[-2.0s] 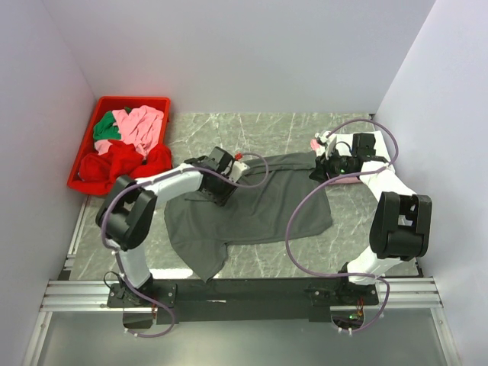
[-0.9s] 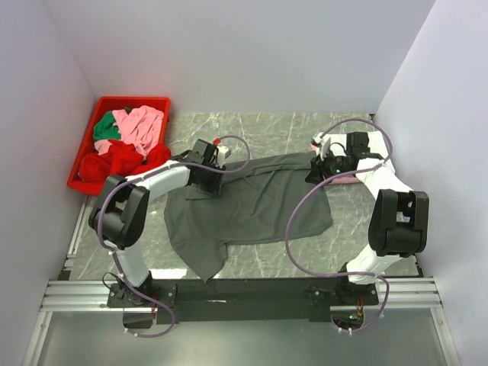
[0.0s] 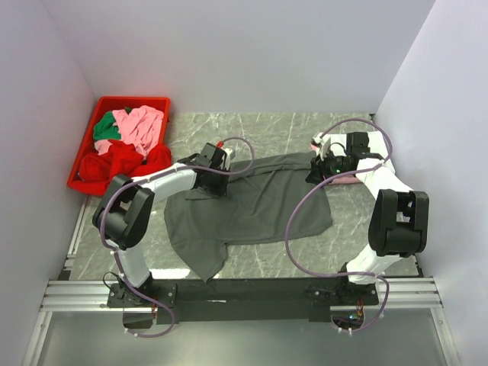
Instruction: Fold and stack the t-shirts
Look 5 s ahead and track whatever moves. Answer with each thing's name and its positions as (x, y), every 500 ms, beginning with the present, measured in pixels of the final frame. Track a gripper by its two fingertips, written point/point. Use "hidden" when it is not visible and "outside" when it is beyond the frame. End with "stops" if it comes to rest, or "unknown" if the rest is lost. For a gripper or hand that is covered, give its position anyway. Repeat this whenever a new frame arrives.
robot's left gripper: (223, 195)/(226, 195) (215, 195)/(223, 197) (184, 183)/(195, 181) (192, 187)/(194, 186) (199, 190)/(201, 190) (200, 208)/(209, 208) (210, 184)/(219, 186) (175, 188)/(192, 185) (171, 195)/(187, 190) stops
robot's right gripper: (306, 180)/(310, 174) (306, 179)/(311, 173) (306, 179)/(310, 173) (306, 179)/(310, 173) (306, 179)/(310, 173) (305, 179)/(310, 173) (304, 181)/(309, 175) (237, 198)/(244, 183) (218, 196)/(230, 183) (213, 191)/(226, 180) (225, 191)/(236, 182)

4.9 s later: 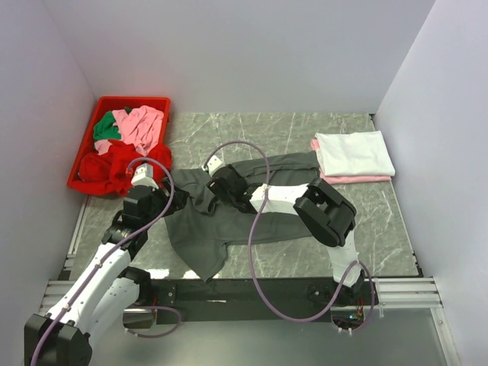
robot's left gripper: (172, 199)/(187, 193) (173, 198)/(188, 193) (175, 200)/(191, 195) (176, 200)/(191, 195) (177, 200)/(192, 195) (180, 201)/(194, 196) (175, 189)/(189, 182) (170, 185)/(183, 179) (174, 173)/(175, 172) (170, 166)/(171, 166) (172, 155)/(172, 155)
robot's right gripper: (224, 192)/(235, 182) (233, 188)/(242, 180) (234, 193)/(244, 183) (226, 197)/(236, 186) (230, 190)/(238, 182) (237, 191)/(246, 184) (251, 191)/(260, 179) (282, 171)/(291, 161) (290, 169)/(299, 160) (304, 162)/(314, 155) (306, 163)/(314, 159)

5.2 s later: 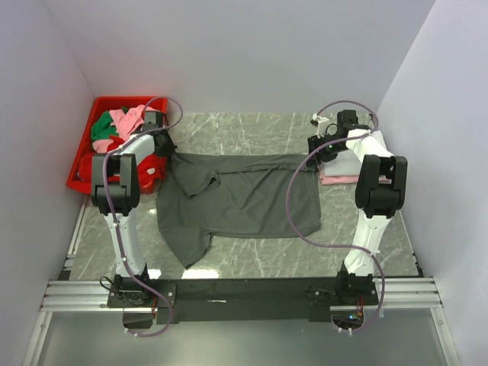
robot's left gripper: (172, 153)/(172, 153) (172, 153)/(172, 153) (171, 152)/(172, 152) (171, 149)/(177, 145) (157, 123)/(170, 116) (154, 191)/(169, 181) (174, 252)/(185, 239) (178, 264)/(188, 256) (184, 258)/(184, 258) (185, 244)/(185, 244) (183, 244)/(183, 244)
robot's right gripper: (306, 165)/(314, 162) (306, 172)/(310, 170) (313, 171)/(313, 171) (311, 172)/(317, 168) (308, 210)/(311, 196) (315, 246)/(314, 230) (310, 235)/(310, 219) (309, 233)/(309, 218) (309, 236)/(309, 221) (313, 240)/(311, 228) (314, 233)/(313, 227)

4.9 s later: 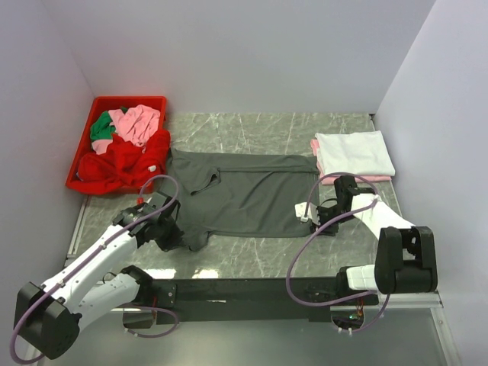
dark gray t-shirt: (235, 197) (237, 194) (239, 191) (239, 189) (239, 187) stops
robot's left gripper: (183, 244)/(183, 244) (180, 229)/(180, 229) (172, 219)/(172, 219) (168, 211)/(168, 211) (173, 196)/(173, 196) (177, 181)/(177, 181) (179, 177)/(179, 177) (180, 171)/(180, 171) (189, 167)/(189, 167) (192, 166)/(192, 166) (193, 163)/(193, 163)
robot's right gripper: (314, 234)/(313, 226) (314, 229)/(314, 229) (315, 217)/(315, 217) (316, 210)/(316, 210) (315, 201)/(315, 201) (314, 193)/(314, 193) (315, 192)/(315, 192) (314, 193)/(315, 190) (311, 184)/(315, 177) (310, 189)/(314, 182) (309, 189)/(313, 182)

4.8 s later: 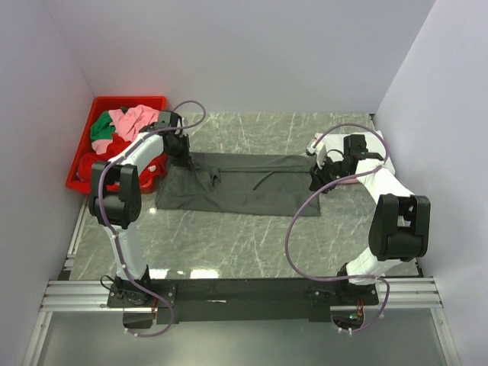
dark gray t-shirt: (239, 184) (239, 183) (239, 183) (239, 183) (239, 183) (239, 184) (239, 184) (239, 184) (249, 202) (253, 212) (254, 213)
robot's left gripper: (192, 166)/(192, 166) (194, 160)/(194, 160) (180, 148)/(195, 146) (161, 204)/(177, 191) (159, 216)/(167, 202) (160, 203)/(160, 202) (158, 202)/(158, 202) (159, 200)/(159, 200) (167, 214)/(167, 214) (170, 232)/(179, 217) (167, 189)/(181, 180)
robot's right gripper: (310, 188)/(313, 182) (308, 191)/(311, 184) (304, 210)/(306, 196) (308, 227)/(310, 212) (309, 221)/(312, 207) (310, 222)/(312, 207) (313, 231)/(311, 216) (308, 213)/(308, 213) (322, 238)/(322, 238) (329, 254)/(327, 238) (282, 193)/(288, 176)

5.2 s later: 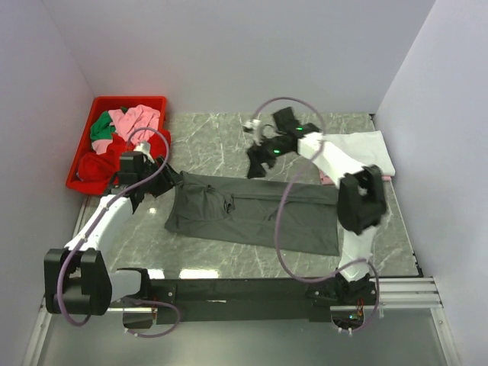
dark gray t-shirt: (255, 213) (255, 213) (255, 213) (255, 212) (272, 198) (273, 197) (273, 197) (257, 185) (248, 182) stops
robot's left gripper: (172, 186)/(183, 179) (156, 186)/(170, 180) (157, 191)/(171, 185) (158, 191)/(172, 185) (163, 193)/(176, 187) (189, 189)/(200, 180) (200, 166)/(205, 162) (193, 147)/(193, 147) (185, 136)/(193, 132) (186, 121)/(205, 126) (258, 233)/(266, 248)
robot's right gripper: (246, 177)/(252, 166) (198, 177)/(212, 173) (193, 176)/(203, 175) (200, 181)/(200, 181) (242, 146)/(243, 146) (256, 126)/(271, 123) (285, 158)/(301, 144) (286, 194)/(295, 175) (283, 235)/(280, 212) (307, 218)/(304, 198) (318, 222)/(315, 203)

